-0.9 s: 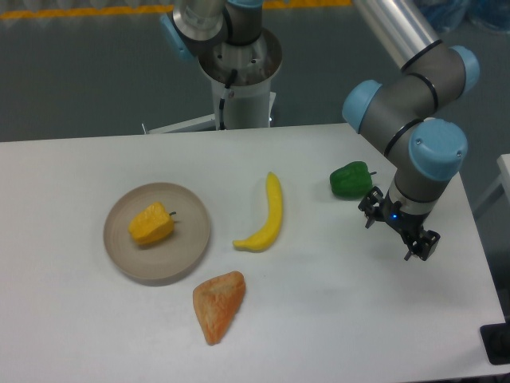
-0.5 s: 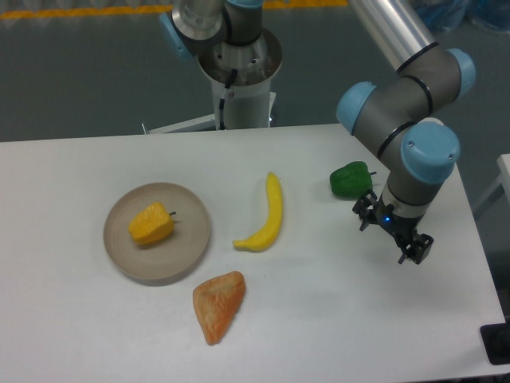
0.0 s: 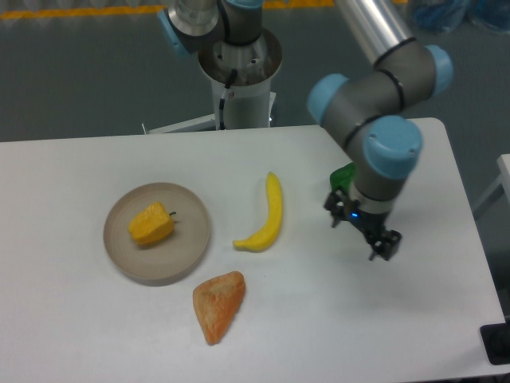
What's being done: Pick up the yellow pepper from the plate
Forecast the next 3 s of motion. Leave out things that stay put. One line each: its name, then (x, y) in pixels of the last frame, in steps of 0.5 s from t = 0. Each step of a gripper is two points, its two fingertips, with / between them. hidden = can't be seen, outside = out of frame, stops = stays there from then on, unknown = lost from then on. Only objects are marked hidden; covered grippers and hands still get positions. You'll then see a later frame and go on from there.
yellow pepper: (151, 224) (151, 224) (151, 224) (151, 224) (151, 224) (152, 225) (213, 240)
gripper: (382, 256)/(346, 226) (258, 242)/(229, 212) (171, 232)/(145, 202) (168, 233)/(142, 204) (163, 233)/(138, 204) (158, 227)/(153, 221) (220, 239)/(214, 234)

